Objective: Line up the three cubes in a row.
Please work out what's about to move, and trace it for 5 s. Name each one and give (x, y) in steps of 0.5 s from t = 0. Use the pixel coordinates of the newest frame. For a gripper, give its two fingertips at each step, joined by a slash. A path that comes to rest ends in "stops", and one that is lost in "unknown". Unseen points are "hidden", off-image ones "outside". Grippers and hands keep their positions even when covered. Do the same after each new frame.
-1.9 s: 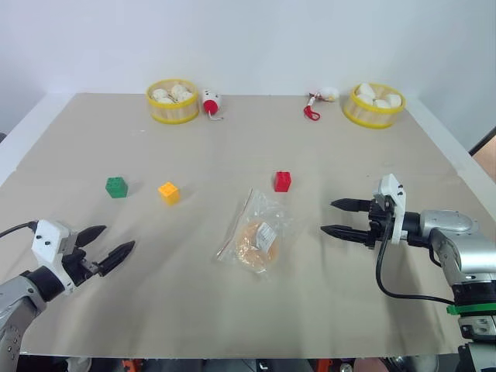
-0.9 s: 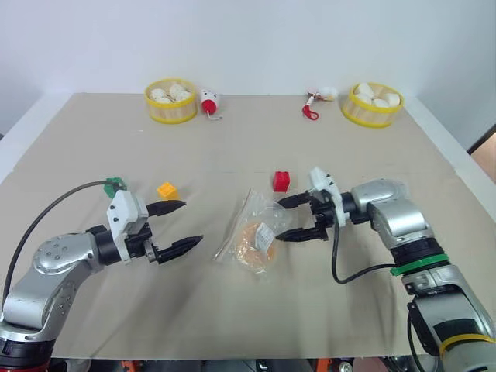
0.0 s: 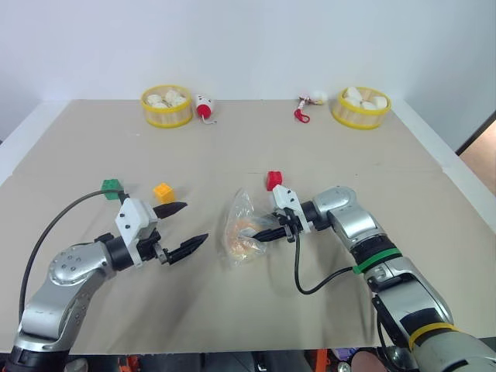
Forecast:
bun in clear plastic bag: (246, 230) (289, 200) (333, 169) (362, 155) (366, 159) (370, 155) stops
green cube: (112, 189) (107, 192) (101, 195) (98, 197) stops
yellow cube: (164, 194) (160, 196) (156, 198) (153, 199) stops
left gripper: (188, 204)/(208, 234) (203, 200)/(222, 231) (219, 197)/(236, 227) (229, 196)/(246, 226) (219, 199)/(236, 228) (209, 202)/(226, 231) (205, 202)/(224, 232) (198, 203)/(219, 232) (195, 203)/(216, 232) (192, 200)/(214, 227) (193, 199)/(215, 225)
right gripper: (254, 222)/(251, 237) (295, 195)/(294, 208) (336, 167)/(337, 179) (361, 135)/(363, 150) (345, 116)/(323, 134) (305, 167)/(294, 187) (286, 173)/(275, 191) (274, 174)/(263, 192) (270, 175)/(259, 193) (269, 174)/(260, 190) (273, 175)/(267, 189)

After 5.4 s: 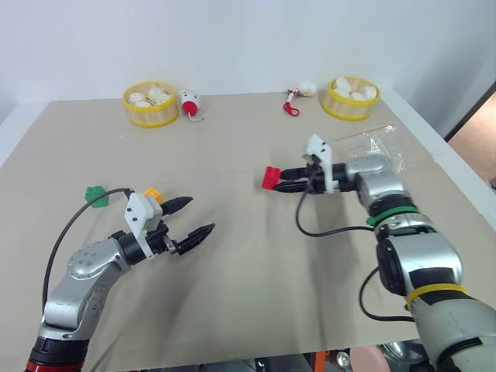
red cube: (271, 178) (280, 208) (279, 223) stops
green cube: (97, 197) (96, 197) (96, 197) (96, 197) (97, 196) (95, 197) (94, 197) (95, 196) (95, 197) (96, 196) (54, 184)
left gripper: (193, 198)/(215, 224) (197, 203)/(217, 230) (197, 205)/(215, 235) (195, 206)/(213, 236) (194, 207)/(211, 237) (169, 211)/(194, 229) (61, 226)/(128, 213) (1, 227)/(90, 207) (35, 205)/(102, 203) (72, 201)/(105, 200) (45, 187)/(64, 186)
right gripper: (277, 175)/(273, 188) (285, 201)/(283, 216) (284, 215)/(283, 232) (284, 215)/(283, 232) (292, 210)/(294, 235) (305, 147)/(298, 179) (273, 124)/(263, 157) (244, 140)/(237, 174) (241, 144)/(236, 179) (244, 142)/(237, 177) (249, 142)/(242, 175)

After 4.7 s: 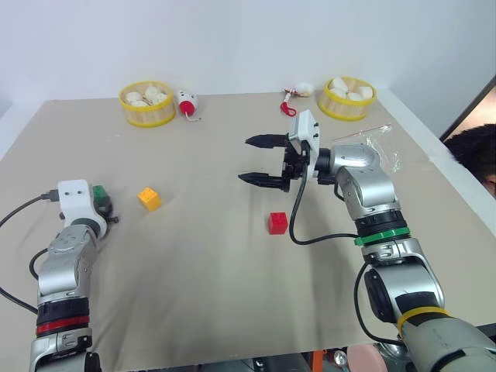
bun in clear plastic bag: (365, 155) (371, 156) (377, 159) (377, 158) (377, 158) (377, 158) (377, 158) (377, 158) (377, 158) (373, 157) (371, 157)
green cube: (96, 196) (26, 175) (153, 132) (215, 201) (226, 221) (238, 223) stops
left gripper: (87, 199)/(106, 198) (18, 178)/(36, 177) (148, 133)/(170, 142) (209, 198)/(226, 212) (222, 216)/(233, 233) (235, 216)/(244, 234) (234, 219)/(244, 236) (240, 218)/(248, 237) (245, 211)/(249, 238) (231, 217)/(234, 248) (180, 205)/(195, 230)
right gripper: (245, 142)/(238, 176) (252, 142)/(244, 175) (284, 158)/(281, 191) (308, 184)/(306, 219) (308, 189)/(305, 224) (307, 189)/(303, 224) (306, 188)/(301, 223) (306, 189)/(302, 224) (307, 189)/(302, 223) (308, 185)/(303, 219) (301, 174)/(297, 209)

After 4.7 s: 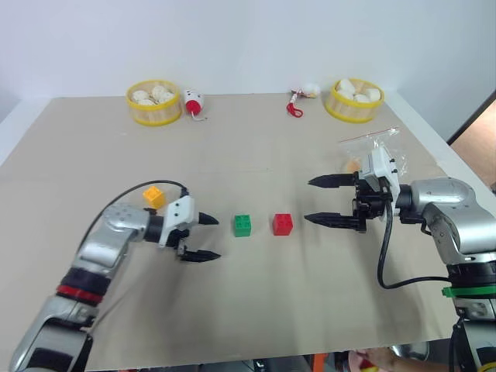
yellow cube: (154, 198) (153, 198) (152, 198) (152, 198) (151, 198) (151, 195) (169, 204) (188, 217) (201, 224) (206, 225) (204, 227)
left gripper: (219, 223)/(221, 256) (155, 193)/(177, 213) (127, 188)/(157, 202) (128, 199)/(155, 211) (139, 198)/(162, 208) (143, 196)/(161, 202) (163, 204)/(177, 213) (183, 214)/(195, 226) (196, 220)/(205, 235) (202, 219)/(210, 237) (202, 218)/(207, 243)
right gripper: (308, 182)/(304, 217) (297, 169)/(293, 204) (289, 166)/(286, 200) (283, 170)/(281, 204) (278, 176)/(277, 212) (277, 177)/(275, 213) (270, 174)/(269, 211) (267, 173)/(265, 210) (270, 173)/(268, 210) stops

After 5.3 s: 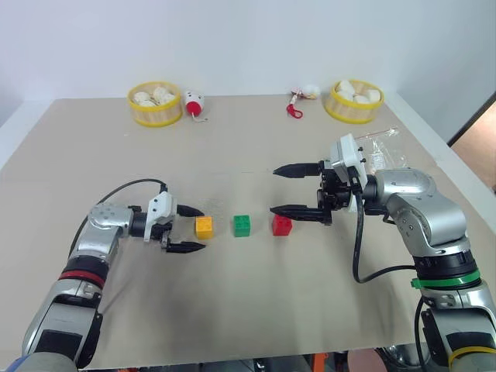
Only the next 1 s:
bun in clear plastic bag: (372, 157) (355, 153) (359, 154)
red cube: (281, 225) (268, 224) (270, 226)
green cube: (241, 226) (228, 228) (229, 229)
yellow cube: (204, 228) (190, 232) (191, 232)
left gripper: (205, 215)/(206, 246) (174, 223)/(176, 255) (99, 195)/(132, 209)
right gripper: (273, 173)/(270, 209) (277, 164)/(273, 201) (291, 149)/(276, 176)

